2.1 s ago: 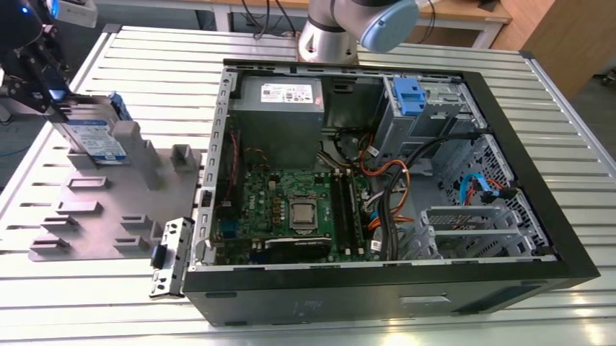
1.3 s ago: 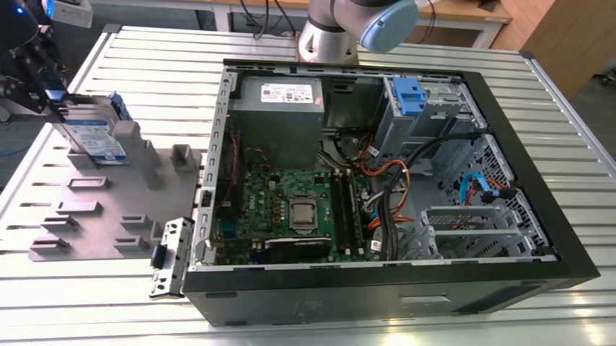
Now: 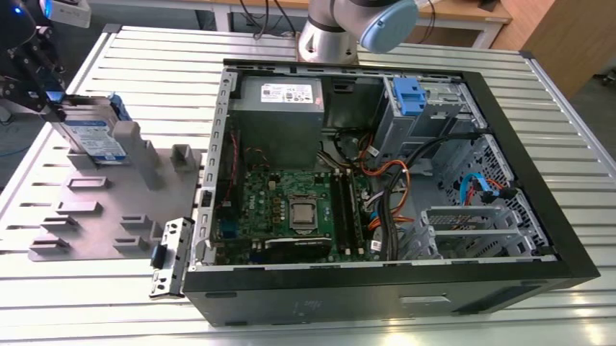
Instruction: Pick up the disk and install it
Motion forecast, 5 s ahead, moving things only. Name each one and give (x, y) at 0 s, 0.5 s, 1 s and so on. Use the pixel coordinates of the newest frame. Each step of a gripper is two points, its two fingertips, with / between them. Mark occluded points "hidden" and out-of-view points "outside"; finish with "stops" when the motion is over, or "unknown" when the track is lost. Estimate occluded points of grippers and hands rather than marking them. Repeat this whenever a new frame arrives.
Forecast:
hard disk in blue caddy: (96, 132) (96, 132) (95, 132) (95, 131) (93, 130) (92, 129) (92, 129) (92, 129) (91, 126) (89, 122) (87, 118)
black robot gripper: (58, 120)/(64, 109) (57, 120)/(63, 109) (57, 120)/(63, 109) (55, 119)/(61, 107) (54, 116)/(59, 106) (53, 115)/(59, 105) (53, 115)/(59, 105) (53, 115)/(59, 105) (51, 112)/(57, 102) (47, 108)/(53, 97) (43, 102)/(49, 91)

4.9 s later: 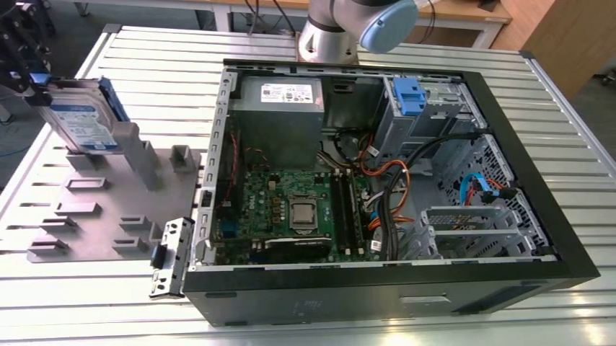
hard disk in blue caddy: (88, 119) (83, 111) (78, 103) (73, 95) (69, 88) (66, 81) (63, 75) (60, 69) (56, 61) (50, 51) (46, 43)
black robot gripper: (44, 104)/(50, 93) (37, 94)/(43, 83) (31, 84)/(36, 73) (24, 74)/(30, 64) (18, 66)/(24, 55) (13, 58)/(19, 48) (9, 51)/(14, 40) (4, 43)/(10, 32) (1, 38)/(7, 28) outside outside

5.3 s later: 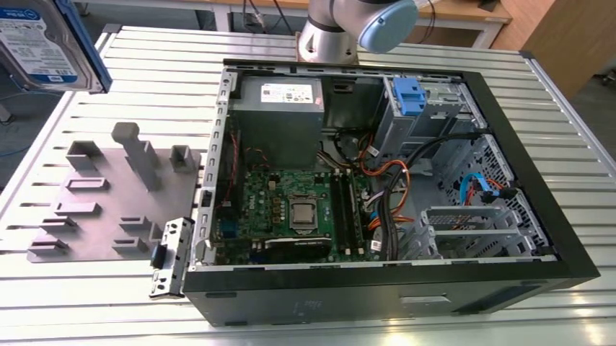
hard disk in blue caddy: (43, 37) (44, 37) (44, 36) (44, 35) (51, 35) (55, 34) (54, 33) (50, 27) (46, 19) stops

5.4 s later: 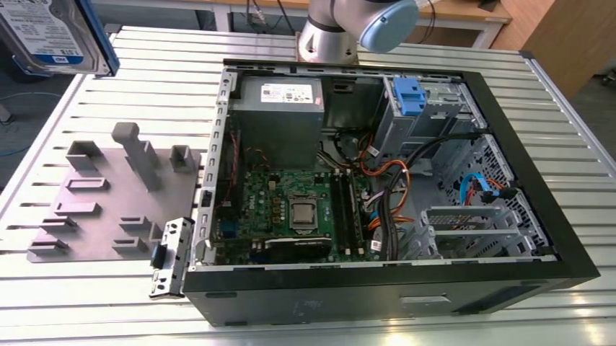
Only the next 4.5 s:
hard disk in blue caddy: (49, 15) (57, 15) (68, 16) (80, 16) (92, 17) (105, 17) (118, 18) (132, 19) (146, 19) (161, 20)

